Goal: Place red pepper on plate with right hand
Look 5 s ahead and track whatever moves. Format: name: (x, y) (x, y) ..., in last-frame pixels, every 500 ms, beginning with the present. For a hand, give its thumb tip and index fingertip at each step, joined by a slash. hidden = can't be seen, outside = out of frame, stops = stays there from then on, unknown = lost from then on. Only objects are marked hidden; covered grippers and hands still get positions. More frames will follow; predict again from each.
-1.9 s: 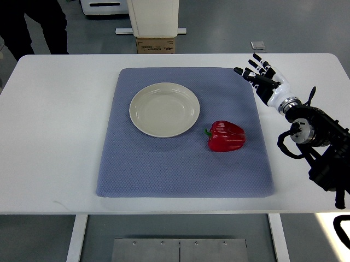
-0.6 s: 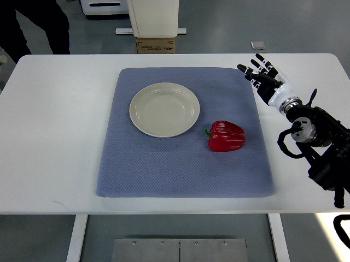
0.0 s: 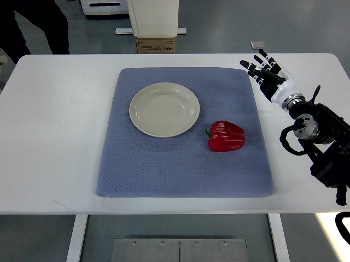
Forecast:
red bell pepper: (226, 136) (226, 136) (226, 136) (226, 136) (226, 136) (226, 136) (226, 136) (226, 136) (223, 131) (217, 118) (206, 107)
black and white robot hand: (241, 62)/(260, 50) (247, 53)/(267, 39) (239, 70)/(253, 35) (238, 93)/(238, 54) (236, 116)/(223, 73) (233, 133)/(211, 90) (227, 143)/(203, 106) (226, 150)/(203, 117) (225, 146)/(205, 117) (219, 132)/(201, 105) (207, 118)/(192, 94)

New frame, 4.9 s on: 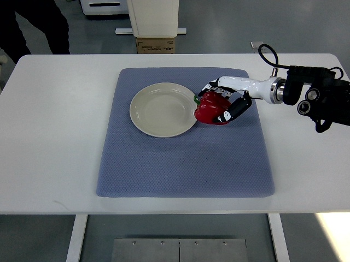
red bell pepper: (213, 109) (181, 100) (150, 92) (159, 100) (165, 107) (167, 115) stops
black and white robot hand: (214, 120)/(199, 96) (182, 112)/(168, 87) (150, 104)/(137, 78) (158, 111)/(147, 86) (165, 117)/(155, 93) (166, 125)/(156, 101) (165, 126)/(155, 83) (158, 104)/(153, 59) (177, 74)/(187, 37) (206, 66)/(224, 41) (234, 64)/(258, 49)

